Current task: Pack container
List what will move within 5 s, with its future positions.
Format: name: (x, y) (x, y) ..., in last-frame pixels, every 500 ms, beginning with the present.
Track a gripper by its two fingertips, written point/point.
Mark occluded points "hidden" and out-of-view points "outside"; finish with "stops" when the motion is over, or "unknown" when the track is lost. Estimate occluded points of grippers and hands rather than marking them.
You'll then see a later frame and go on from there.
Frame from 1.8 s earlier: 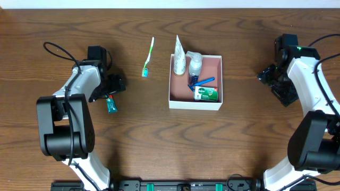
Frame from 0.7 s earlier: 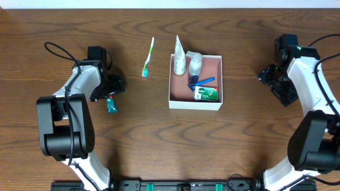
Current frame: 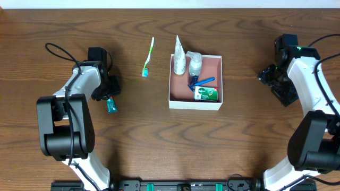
teal and red toothpaste tube: (108, 94) (110, 94) (114, 88) (119, 78) (128, 69) (176, 68) (192, 73) (195, 77) (196, 82) (193, 89) (190, 88)
robot's left gripper: (105, 95)/(114, 93) (107, 95)/(113, 93) (107, 94)/(112, 93) (103, 88)/(108, 86) (124, 67)/(131, 67) (181, 62)/(187, 64) (192, 70)/(198, 72) (192, 72)/(197, 74) (196, 76)/(201, 78) (192, 75)/(205, 82) (190, 68)/(206, 78)

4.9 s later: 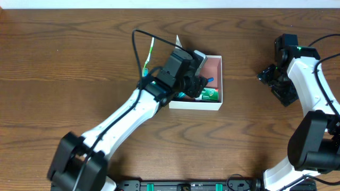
robot's left gripper: (193, 72)/(207, 81) (149, 57)/(172, 63) (124, 64)/(144, 63) (131, 63)/(149, 63) (132, 59)/(150, 59) (131, 57)/(149, 57) (134, 59)/(151, 61) (134, 59)/(151, 61) (134, 61)/(151, 63) (138, 61)/(150, 62) (139, 61)/(151, 63)

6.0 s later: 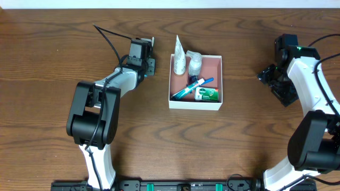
green and white toothbrush: (149, 57) (148, 57) (147, 57) (151, 52) (159, 42) (167, 33) (200, 60) (212, 71) hidden hidden (197, 82)
robot's left gripper: (144, 61)/(148, 61) (143, 62)/(147, 63) (145, 62)/(146, 62) (144, 58)/(145, 58) (135, 37)/(136, 37) (163, 46)/(164, 46) (198, 72)/(199, 72) (204, 79)/(208, 82) (202, 78)/(210, 84) (192, 70)/(210, 85) (123, 99)/(154, 116)

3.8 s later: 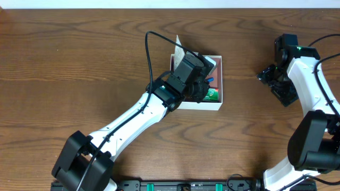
robot's left gripper: (203, 80)/(208, 83) (201, 73)/(214, 83) (154, 84)/(179, 102) (93, 120)/(127, 132) (79, 136)/(113, 140) (79, 137)/(113, 140) (75, 137)/(110, 140) (71, 130)/(105, 124) (100, 114)/(127, 114) (110, 110)/(136, 115) (112, 104)/(138, 111)

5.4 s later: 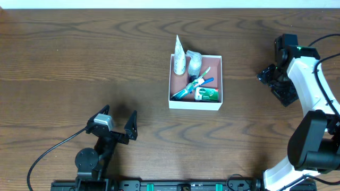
robot's left gripper: (109, 106)/(134, 112) (106, 106)/(133, 111) (102, 107)/(129, 109) stops
robot's right gripper: (267, 83)/(284, 103) (267, 83)/(284, 103) (267, 83)/(284, 103) (267, 83)/(284, 103) (267, 83)/(284, 103) (267, 82)/(284, 102) (266, 65)/(287, 89) (285, 106)/(307, 133) (280, 86)/(299, 108) (262, 89)/(282, 99) (255, 99)/(284, 102)

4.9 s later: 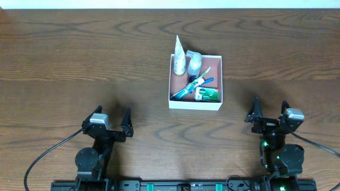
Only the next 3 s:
robot's right gripper: (256, 98)/(283, 101) (260, 101)/(291, 104) (256, 105)/(287, 107) stops

